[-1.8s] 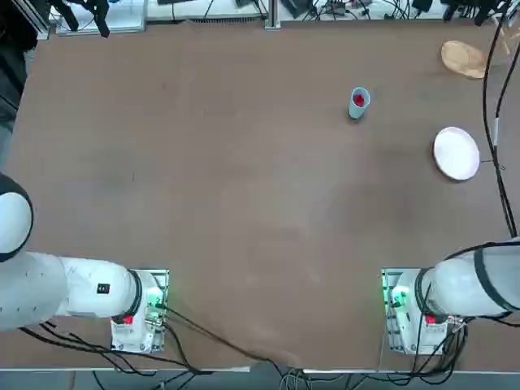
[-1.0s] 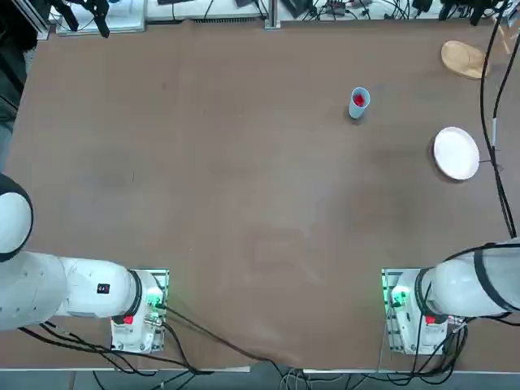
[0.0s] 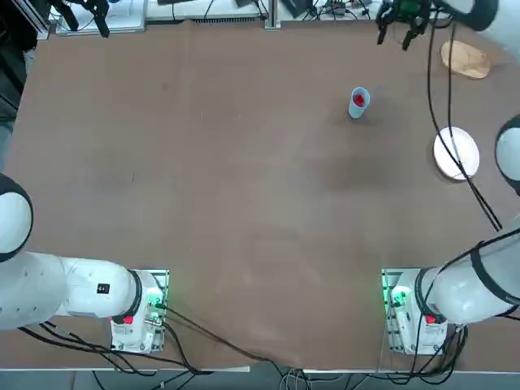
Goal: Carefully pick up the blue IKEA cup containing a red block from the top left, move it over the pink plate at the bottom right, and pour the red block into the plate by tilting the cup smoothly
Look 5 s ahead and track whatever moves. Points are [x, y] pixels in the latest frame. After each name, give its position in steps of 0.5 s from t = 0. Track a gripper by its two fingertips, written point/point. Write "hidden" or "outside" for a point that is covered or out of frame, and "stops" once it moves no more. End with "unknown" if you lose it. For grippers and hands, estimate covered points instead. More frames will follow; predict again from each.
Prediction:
right gripper: [379, 44]/[405, 50] [363, 52]/[385, 59] [354, 65]/[374, 73] [347, 77]/[366, 84] [345, 82]/[365, 87] [344, 89]/[365, 92] [342, 92]/[362, 95] [341, 95]/[361, 98] [341, 98]/[360, 100] [342, 101]/[359, 102] [347, 102]/[357, 103]

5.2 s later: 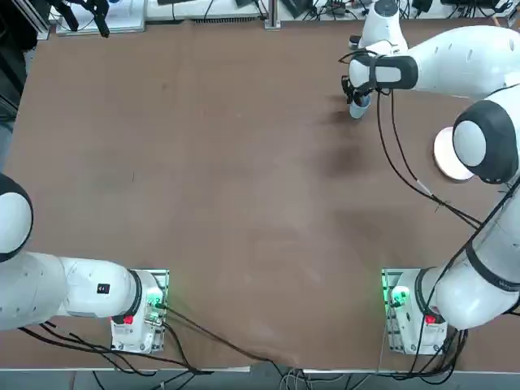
blue plastic cup: [360, 103] [360, 103] [379, 106] [398, 108] [418, 113] [440, 120] [451, 123] [451, 130] [448, 138] [447, 145] [448, 139]
right gripper: [350, 103]/[355, 103] [351, 102]/[355, 103] [369, 103]/[373, 104] [388, 104]/[392, 105] [408, 108]/[412, 109] [430, 115]/[433, 117] [442, 117]/[445, 119] [444, 121]/[447, 123] [444, 127]/[446, 129] [445, 132]/[447, 135] [449, 127]/[451, 129]

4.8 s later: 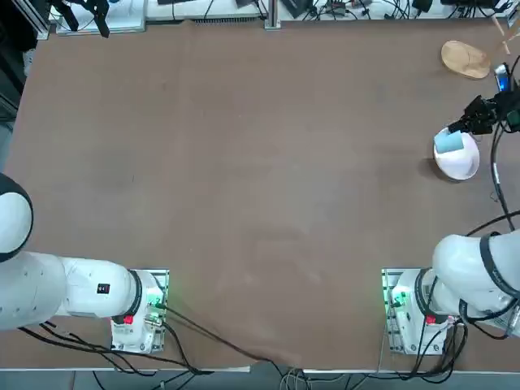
blue plastic cup: [448, 141] [447, 136] [449, 137] [448, 140] [448, 141] [451, 142] [453, 143] [454, 144] [455, 143] [456, 142] [459, 143]
right gripper: [448, 129]/[450, 132] [450, 124]/[451, 127] [453, 127]/[454, 129] [454, 130]/[455, 132] [455, 132]/[455, 134] [457, 133]/[458, 136] [460, 135]/[461, 137] [461, 136]/[462, 138] [463, 136]/[463, 138] [464, 136]/[465, 138] [469, 136]/[470, 139]

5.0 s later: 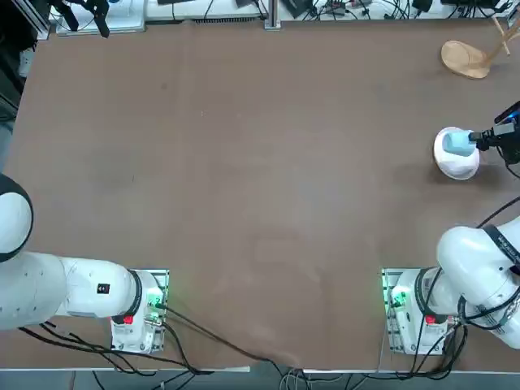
blue plastic cup: [459, 143] [458, 143] [457, 140] [453, 125] [443, 101] [428, 90] [418, 86] [411, 81] [397, 77] [376, 90] [369, 105]
right gripper: [469, 136]/[470, 139] [469, 137]/[470, 140] [467, 135]/[467, 137] [461, 117]/[462, 120] [448, 90]/[449, 92] [426, 79]/[427, 81] [410, 75]/[413, 78] [401, 71]/[404, 73] [388, 66]/[392, 67] [367, 81]/[371, 82] [359, 96]/[363, 97]

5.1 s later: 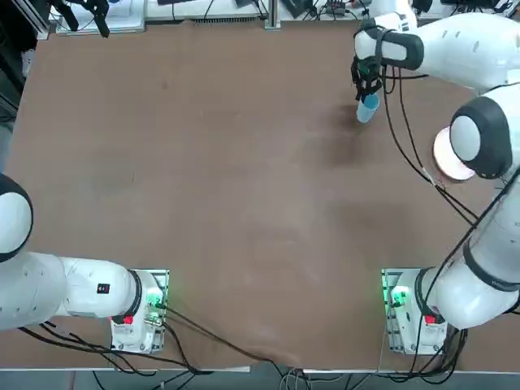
right gripper: [358, 100]/[362, 101] [357, 103]/[361, 104] [357, 104]/[361, 105] [357, 105]/[362, 106] [354, 100]/[363, 106] [356, 85]/[369, 93] [368, 54]/[385, 62] [392, 26]/[416, 32] [429, 16]/[458, 21] [443, 17]/[474, 22] [445, 20]/[475, 25]

